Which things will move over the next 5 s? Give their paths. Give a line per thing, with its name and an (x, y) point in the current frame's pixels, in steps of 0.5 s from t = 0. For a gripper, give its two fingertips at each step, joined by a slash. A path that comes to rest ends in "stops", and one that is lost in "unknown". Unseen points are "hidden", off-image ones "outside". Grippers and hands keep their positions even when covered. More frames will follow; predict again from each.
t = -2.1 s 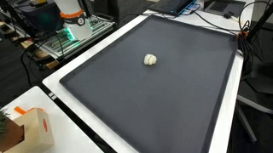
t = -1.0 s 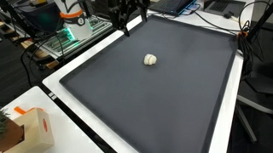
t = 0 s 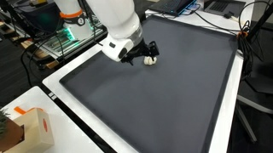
gripper: (133, 64)/(151, 60) (135, 66)/(153, 65) (138, 67)/(156, 68) (141, 70)/(159, 71) (142, 66)/(160, 65) (148, 62)/(162, 59) (156, 59)/(165, 57) (161, 58)/(167, 54) (157, 52)/(162, 47) (154, 45)/(159, 35) (149, 36)/(157, 24)

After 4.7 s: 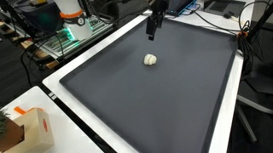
gripper: (151, 40)/(158, 29) (149, 36)/(157, 24) (144, 48)/(152, 36) (146, 60)/(153, 48) (146, 63)/(152, 53) (147, 62)/(150, 58) (148, 61)/(149, 59) (148, 61)/(149, 59) (147, 63)/(150, 57) (146, 64)/(152, 53) (149, 58)/(154, 48)

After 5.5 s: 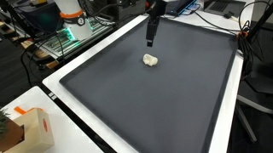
gripper: (150, 46)/(153, 36) (145, 43)/(148, 28) (137, 49)/(141, 31) (129, 55)/(134, 38) (127, 60)/(133, 43) (128, 64)/(137, 49) (130, 67)/(142, 54) (135, 66)/(150, 56) (136, 65)/(153, 59) (138, 65)/(155, 62) (141, 64)/(158, 61)

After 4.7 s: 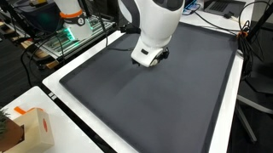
gripper: (139, 65)/(156, 62) (143, 63)/(159, 60) (147, 62)/(160, 59) (154, 59)/(163, 57) (158, 58)/(165, 56) (160, 58)/(165, 56) (161, 57)/(164, 54) (158, 52)/(161, 50) (157, 48)/(160, 46) (155, 45)/(158, 42) (155, 41)/(160, 36)

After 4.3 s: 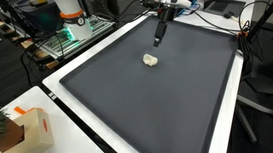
gripper: (156, 47)/(159, 44) (155, 43)/(159, 39) (154, 39)/(161, 33) (151, 35)/(165, 29) (148, 33)/(166, 28) (147, 31)/(167, 27) (142, 39)/(161, 39) (140, 48)/(158, 50) (141, 56)/(158, 58) (140, 57)/(157, 59) (142, 58)/(157, 60)

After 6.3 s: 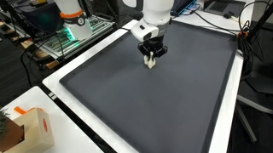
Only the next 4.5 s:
gripper: (149, 61)/(152, 61) (149, 61)/(152, 61) (144, 60)/(156, 61) (143, 57)/(160, 59) (143, 52)/(162, 50) (143, 44)/(162, 34) (139, 42)/(155, 27) (128, 47)/(142, 34) (126, 54)/(140, 43) (129, 58)/(143, 52)

